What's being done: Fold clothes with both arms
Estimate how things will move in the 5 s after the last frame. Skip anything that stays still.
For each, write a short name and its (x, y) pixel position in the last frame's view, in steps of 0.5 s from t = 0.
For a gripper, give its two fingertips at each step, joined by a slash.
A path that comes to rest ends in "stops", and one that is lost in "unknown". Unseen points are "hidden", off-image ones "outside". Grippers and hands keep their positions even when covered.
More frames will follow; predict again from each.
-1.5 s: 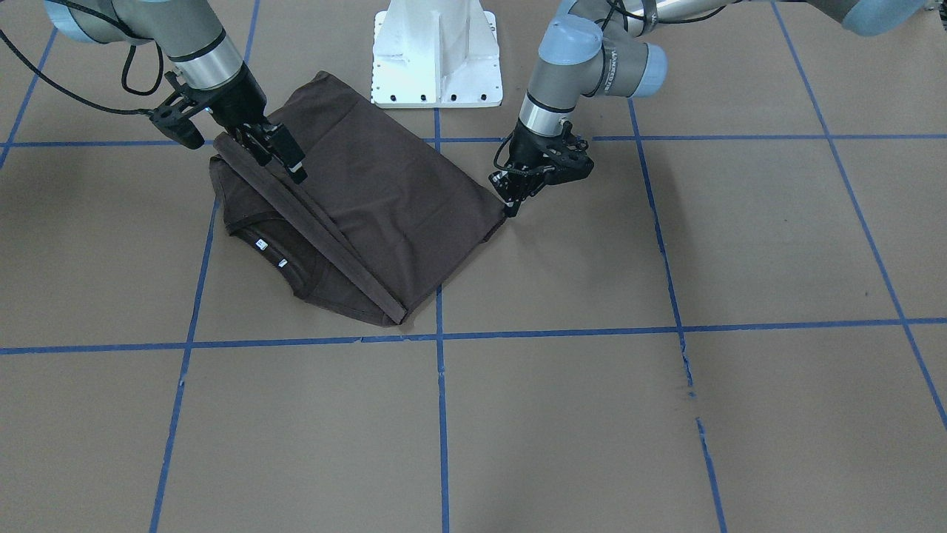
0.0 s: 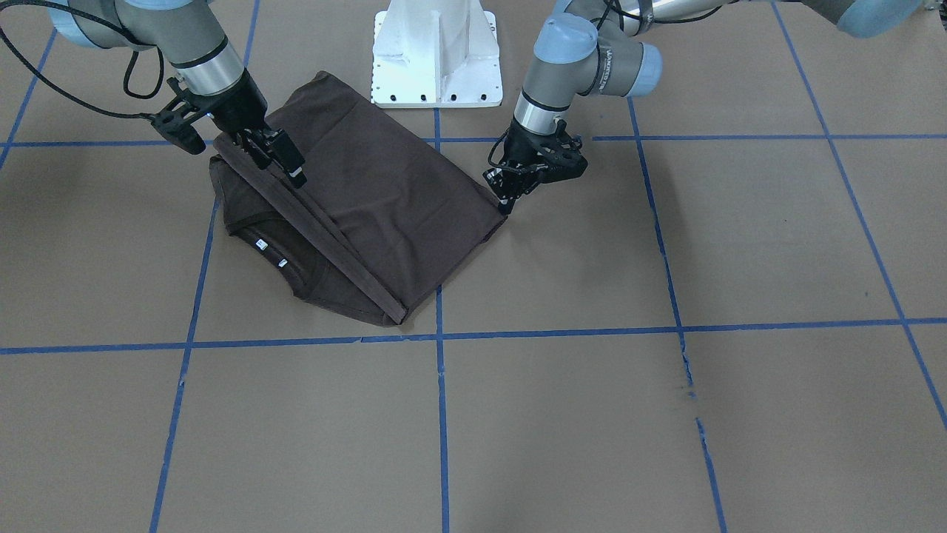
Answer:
dark brown T-shirt: (352, 200) (380, 230) (408, 261) (436, 291) stops
robot's left gripper: (503, 215)/(503, 215) (534, 252)/(533, 252) (557, 362)/(556, 363) (545, 393)/(537, 396) (560, 326)/(533, 331) (567, 317)/(540, 321) stops
robot's right gripper: (302, 186)/(269, 169) (304, 185)/(272, 168) (324, 180)/(290, 166) (363, 187)/(328, 176) (392, 186)/(345, 184) (395, 168)/(346, 177) (390, 164)/(345, 178) (376, 171)/(332, 185) (323, 182)/(277, 195) (342, 184)/(296, 199) (381, 191)/(336, 205)

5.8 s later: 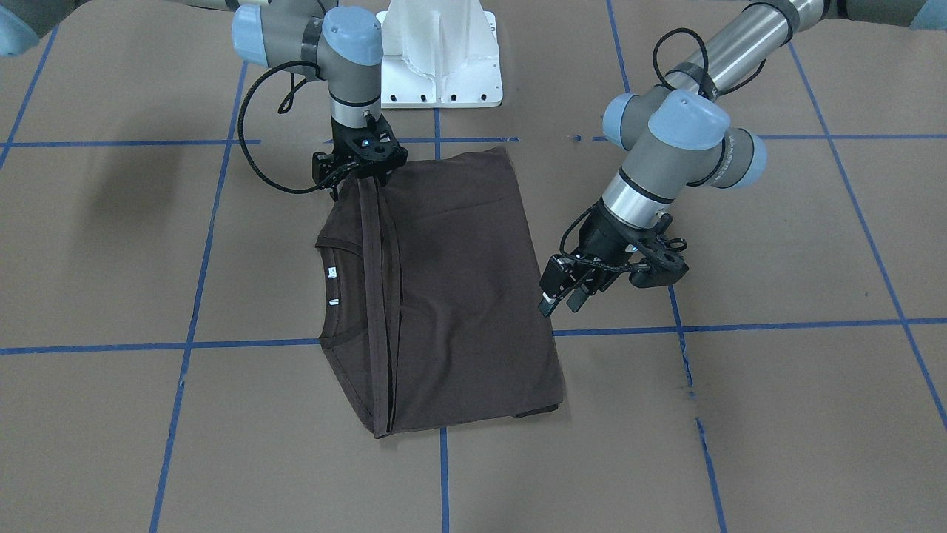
robot's right gripper: (381, 185)/(337, 199) (350, 200)/(305, 214) (313, 209)/(265, 223) (363, 229)/(314, 243) (388, 268)/(339, 282) (345, 285)/(293, 301) (338, 264)/(283, 278) (386, 220)/(337, 215) (393, 198)/(361, 186) (380, 195)/(351, 181) (377, 191)/(349, 177)

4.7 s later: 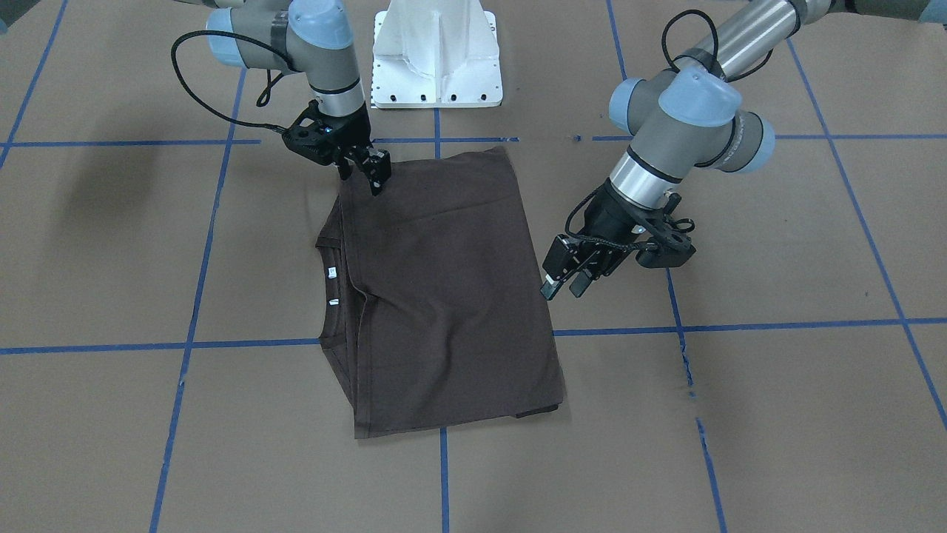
robot's left gripper: (573, 296)/(546, 298) (572, 296)/(546, 298) (572, 296)/(545, 298) (571, 295)/(544, 297) (571, 295)/(544, 297) (571, 295)/(544, 297) (571, 295)/(544, 297) (570, 294)/(544, 297) (566, 283)/(541, 286) (549, 203)/(526, 204) (537, 157)/(513, 161)
robot's right gripper: (378, 194)/(349, 180) (377, 190)/(349, 176) (375, 190)/(347, 176) (366, 187)/(340, 174) (368, 181)/(343, 169) (368, 180)/(348, 170) (367, 180)/(352, 173) (360, 180)/(359, 179) (368, 170)/(366, 170) (374, 158)/(372, 157) (373, 152)/(372, 152)

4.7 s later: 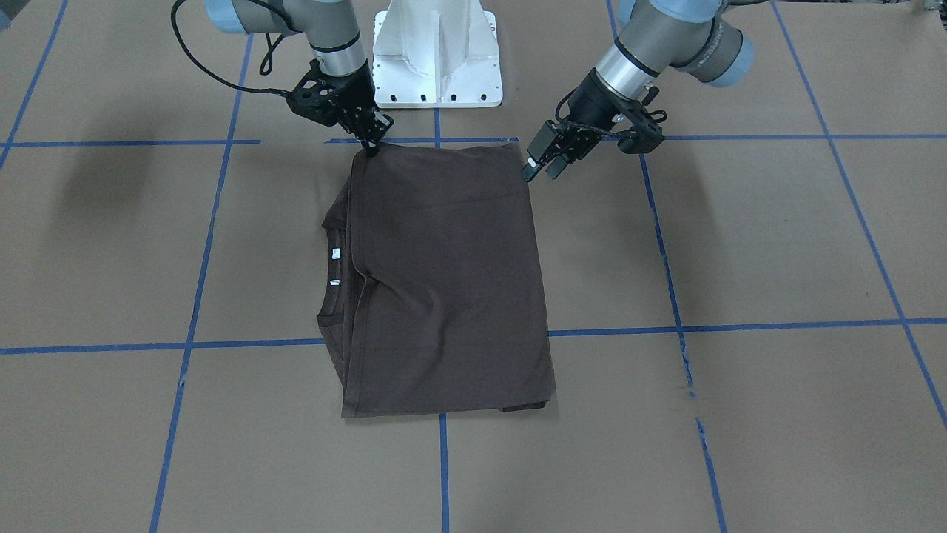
dark brown T-shirt: (438, 281) (437, 281) (437, 280) (436, 280) (436, 280) (436, 277) (435, 266) (433, 253) (431, 220) (431, 249) (431, 276)
robot's left gripper: (547, 179)/(524, 181) (530, 150)/(506, 155) (523, 141)/(501, 147) (523, 147)/(507, 152) (521, 149)/(510, 153) (517, 149)/(508, 152) (511, 149)/(510, 149) (504, 109)/(503, 109) (500, 86)/(499, 87) (510, 146)/(509, 147) (529, 224)/(528, 224)
robot's right gripper: (374, 155)/(372, 154) (374, 151)/(372, 151) (373, 151)/(372, 150) (373, 151)/(372, 150) (373, 150)/(372, 150) (374, 150)/(372, 149) (374, 149)/(372, 149) (371, 124)/(369, 123) (363, 110)/(361, 109) (365, 182)/(363, 181) (369, 246)/(367, 245)

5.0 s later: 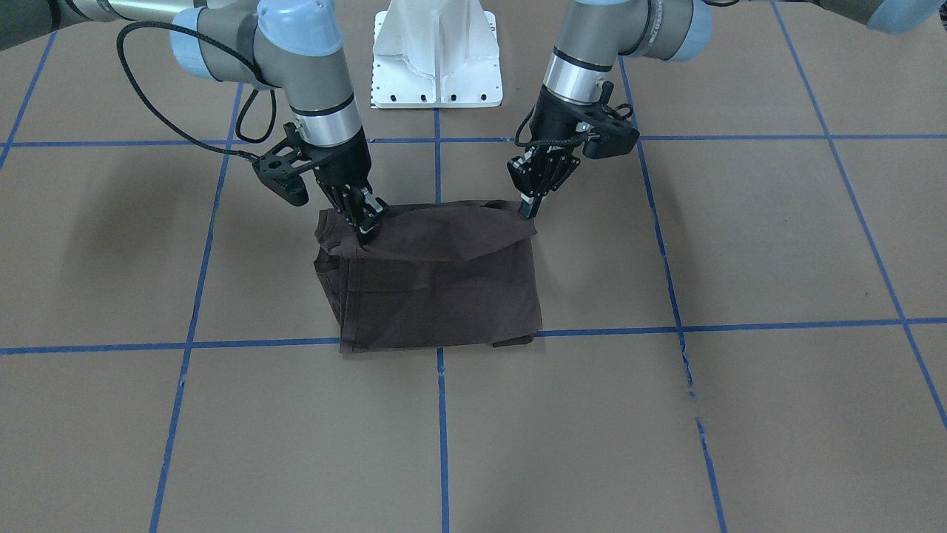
robot's left gripper: (526, 218)/(526, 218) (538, 272)/(537, 272) (569, 344)/(552, 349) (606, 333)/(563, 340) (802, 316)/(744, 305) outside outside outside outside outside outside
robot's right gripper: (367, 241)/(365, 240) (378, 291)/(377, 290) (364, 352)/(351, 344) (344, 352)/(299, 332) (128, 345)/(74, 335) outside outside outside outside outside outside

